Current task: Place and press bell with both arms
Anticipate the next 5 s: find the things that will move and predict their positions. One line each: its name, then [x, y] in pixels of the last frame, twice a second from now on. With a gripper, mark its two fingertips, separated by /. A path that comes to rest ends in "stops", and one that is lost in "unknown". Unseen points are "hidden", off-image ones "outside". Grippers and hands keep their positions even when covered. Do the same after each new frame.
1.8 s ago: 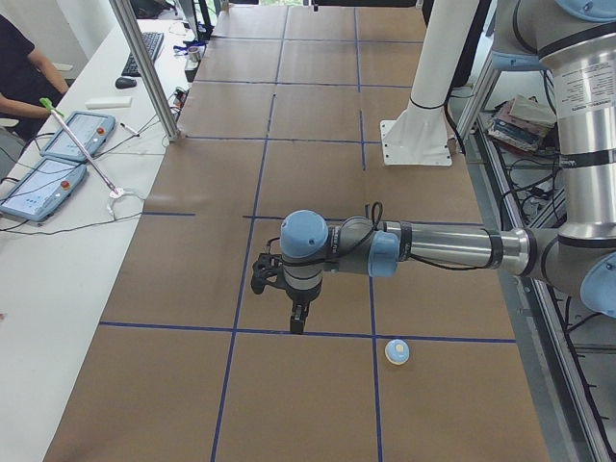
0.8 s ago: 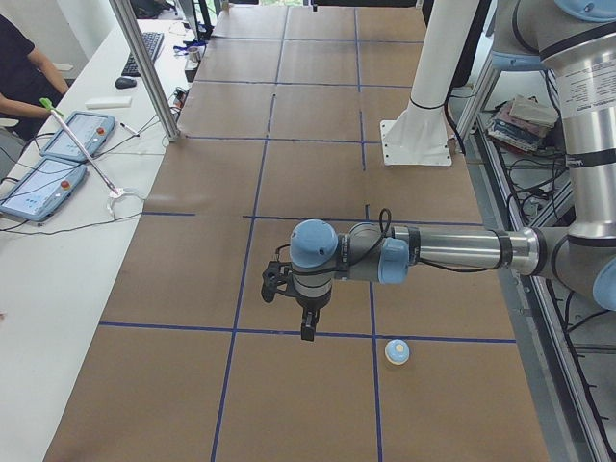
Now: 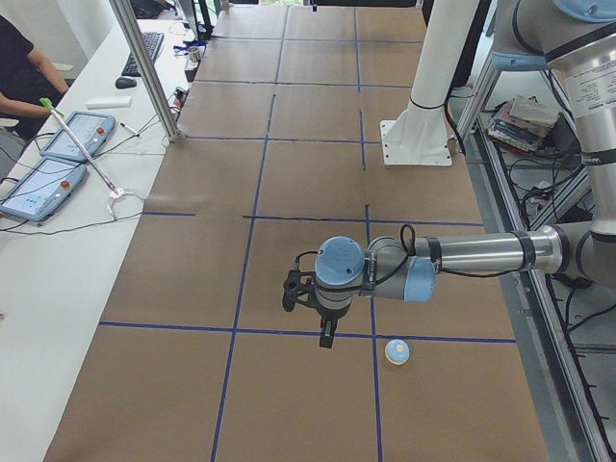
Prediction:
robot's left gripper: [325, 340]/[331, 305] [346, 348]/[346, 314] [368, 359]/[367, 326] [383, 368]/[383, 336] [396, 372]/[396, 340] [399, 374]/[400, 343] [399, 371]/[401, 342] [396, 364]/[399, 342] [374, 314]/[378, 294] [332, 249]/[334, 231] [307, 182]/[308, 166]

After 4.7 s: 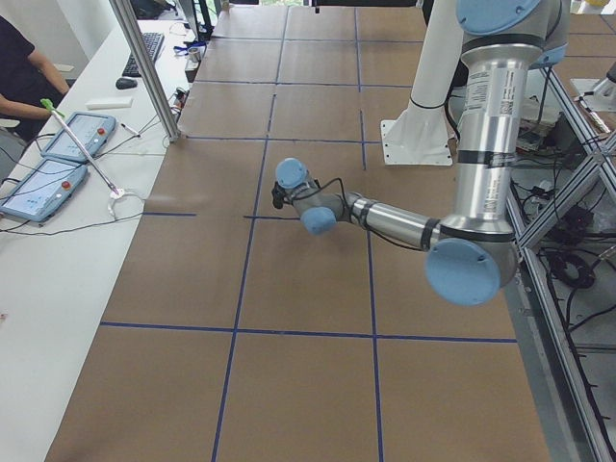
robot's left gripper: [317, 220]/[318, 202] [301, 164]/[302, 150] [286, 143]/[286, 132] [290, 142]/[288, 131] [289, 142]/[288, 131] [289, 142]/[287, 127] [281, 121]/[278, 104] [278, 127]/[274, 107] [276, 160]/[274, 137] [271, 214]/[276, 189] [275, 241]/[282, 215]
robot's right gripper: [317, 16]/[313, 10] [316, 17]/[312, 11] [314, 18]/[310, 12] [314, 19]/[310, 12] [314, 19]/[310, 13] [313, 19]/[309, 13] [308, 21]/[304, 15] [287, 33]/[286, 28] [275, 62]/[279, 57] [274, 101]/[280, 95] [278, 118]/[281, 115]

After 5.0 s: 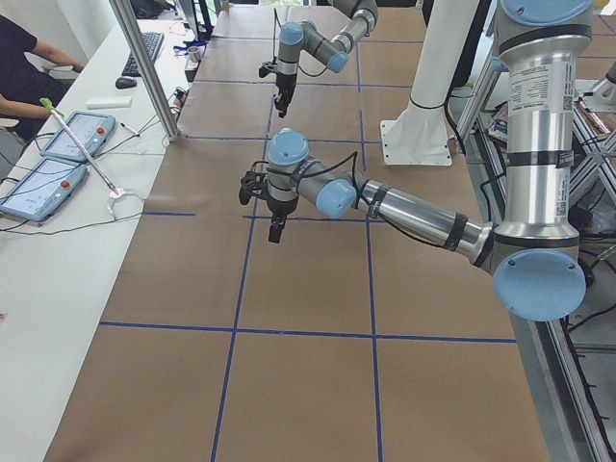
robot's left gripper: [275, 241]/[282, 215] [277, 256]/[285, 230] [277, 258]/[286, 233] [278, 256]/[286, 231] [278, 255]/[286, 230] [278, 257]/[287, 231] [281, 260]/[289, 235] [286, 276]/[297, 250] [298, 307]/[306, 275] [302, 320]/[309, 286] [294, 319]/[302, 286]
robot's right gripper: [278, 117]/[281, 115] [283, 126]/[283, 126] [285, 129]/[285, 129] [286, 131]/[286, 131] [284, 121]/[284, 121] [287, 94]/[287, 94] [290, 57]/[290, 57] [297, 22]/[297, 21] [310, 9]/[308, 4] [316, 7]/outside [317, 7]/[315, 0]

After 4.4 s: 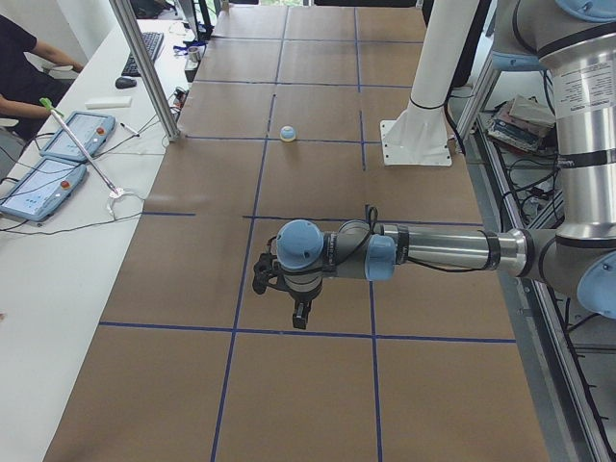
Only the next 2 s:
robot's left gripper: [303, 321]/[310, 287] [294, 318]/[301, 285] [300, 317]/[307, 283] [298, 306]/[306, 274] [293, 306]/[302, 273]

